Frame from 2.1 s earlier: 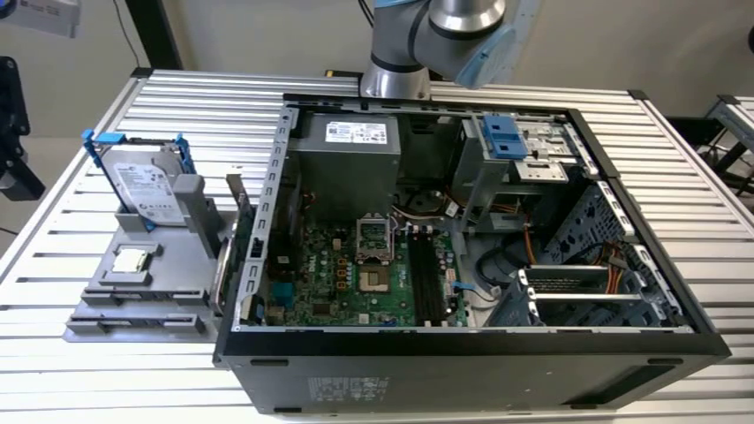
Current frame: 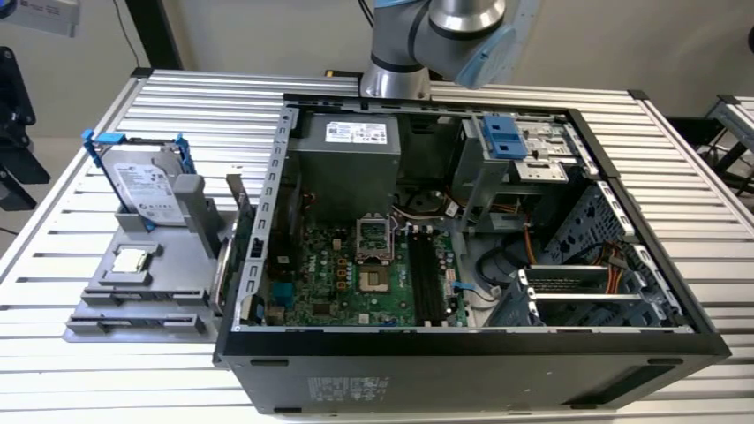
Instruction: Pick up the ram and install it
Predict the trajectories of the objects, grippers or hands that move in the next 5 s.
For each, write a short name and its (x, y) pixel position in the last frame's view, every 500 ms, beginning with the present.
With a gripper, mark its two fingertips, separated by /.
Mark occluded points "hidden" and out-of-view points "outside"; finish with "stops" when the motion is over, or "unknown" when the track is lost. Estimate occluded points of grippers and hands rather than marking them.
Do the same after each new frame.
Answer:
gripper: (42, 149)/outside (44, 152)/(2, 231) (50, 160)/(10, 238) (55, 168)/(16, 246) (60, 175)/(23, 253) (65, 183)/(29, 259) (69, 191)/(34, 267) (71, 196)/(36, 272) (75, 202)/(42, 277) (80, 208)/(48, 283) (86, 213)/(54, 288)

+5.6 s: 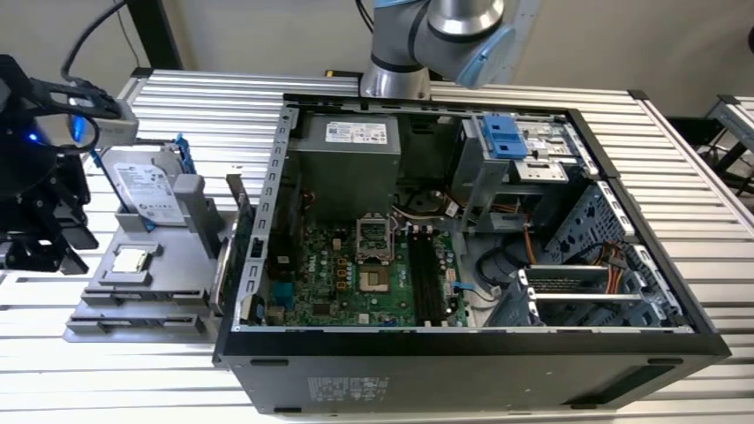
gripper: (92, 219)/(62, 293) (96, 225)/(67, 298) (98, 235)/(69, 309) (102, 243)/(72, 317) (106, 247)/(77, 321) (110, 252)/(82, 326) (113, 257)/(86, 330) (117, 262)/(90, 334) (120, 266)/(94, 338) (124, 270)/(98, 341) (128, 275)/(102, 345)

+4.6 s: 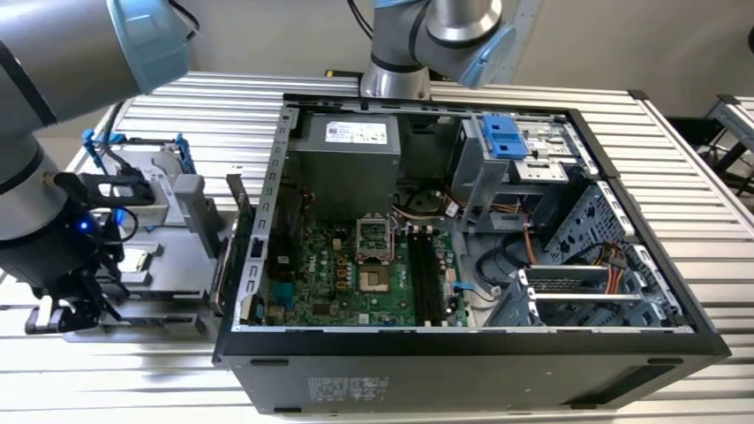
gripper: (125, 271)/(99, 342) (129, 275)/(103, 345) (132, 279)/(107, 348) (134, 281)/(109, 350) (134, 281)/(109, 350) (135, 282)/(109, 350) (127, 319)/(127, 319) stops

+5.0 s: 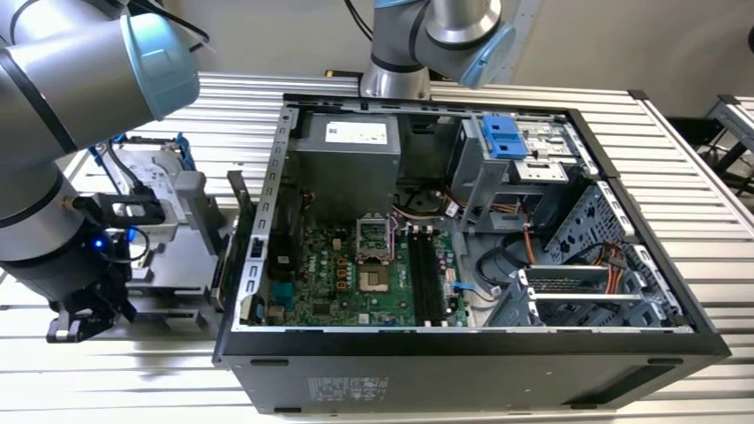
RAM stick: (134, 318) (133, 316) (130, 314) (128, 312) (127, 311) (126, 309) (123, 307) (119, 303) (116, 298) (112, 295) (108, 291)
gripper: (127, 318)/(127, 318) (125, 316)/(125, 316) (122, 313)/(122, 313) (120, 311)/(120, 311) (120, 311)/(120, 311) (119, 310)/(119, 310) (115, 306)/(115, 306) (112, 303)/(112, 303) (108, 299)/(108, 299) (105, 295)/(105, 295) (100, 291)/(100, 291)

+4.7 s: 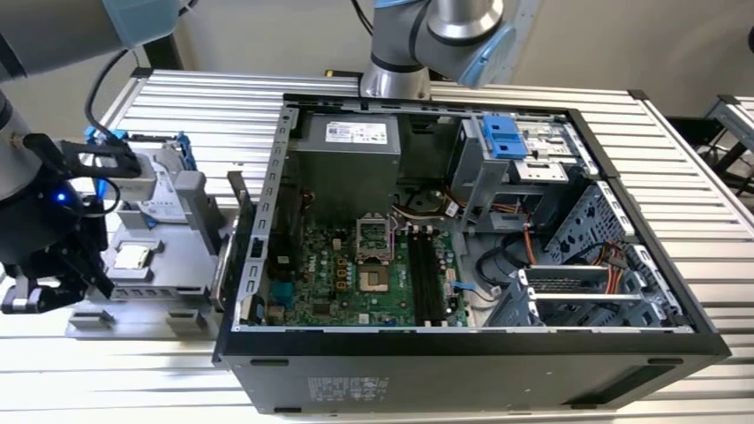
RAM stick: (111, 293) (107, 289) (103, 286) (99, 282) (95, 276) (91, 271) (87, 266) (83, 261) (79, 255) (72, 248) (64, 240)
gripper: (103, 293)/(103, 293) (99, 289)/(99, 289) (95, 285)/(95, 285) (92, 281)/(92, 281) (88, 277)/(88, 277) (84, 273)/(84, 273) (80, 269)/(80, 269) (74, 263)/(74, 263) (68, 257)/(68, 257) (61, 250)/(61, 250) (52, 241)/(52, 241)

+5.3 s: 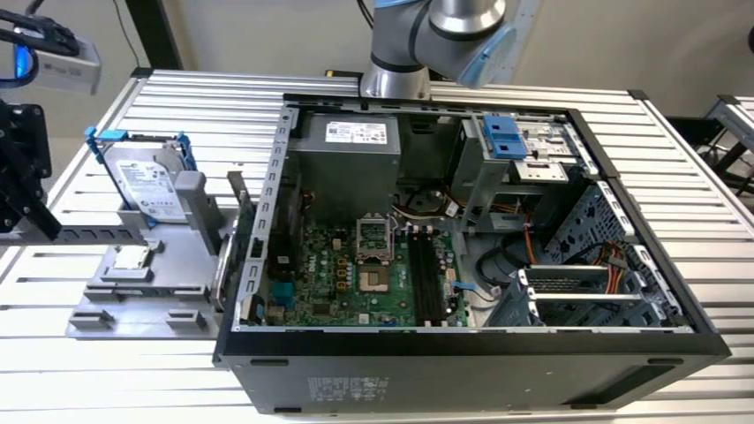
RAM stick: (60, 236) (53, 227) (46, 219) (39, 211) (32, 203) (44, 203) (56, 203) (68, 204) (87, 204) (116, 204) (142, 205)
gripper: (47, 235)/(47, 235) (38, 226)/(38, 226) (28, 215)/(28, 215) (19, 206)/(19, 206) (17, 204)/(17, 204) (20, 204)/(20, 204) (37, 204)/(37, 204) (59, 204)/(59, 204) (81, 204)/(81, 204) (102, 204)/(102, 204) (127, 204)/(127, 204)

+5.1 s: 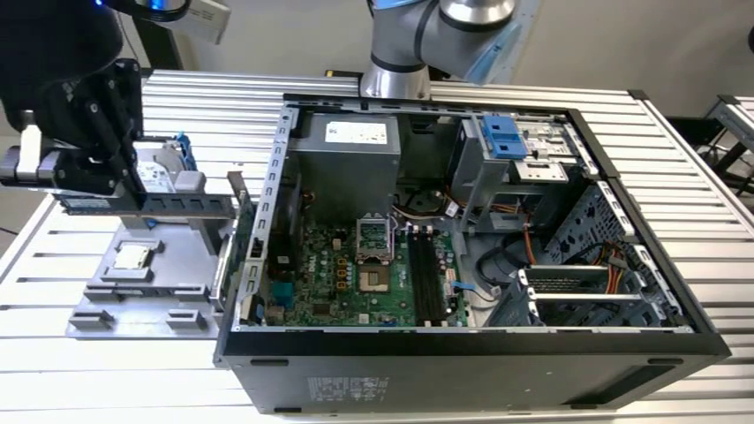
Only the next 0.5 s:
gripper: (132, 204)/(132, 204) (150, 205)/(150, 205)

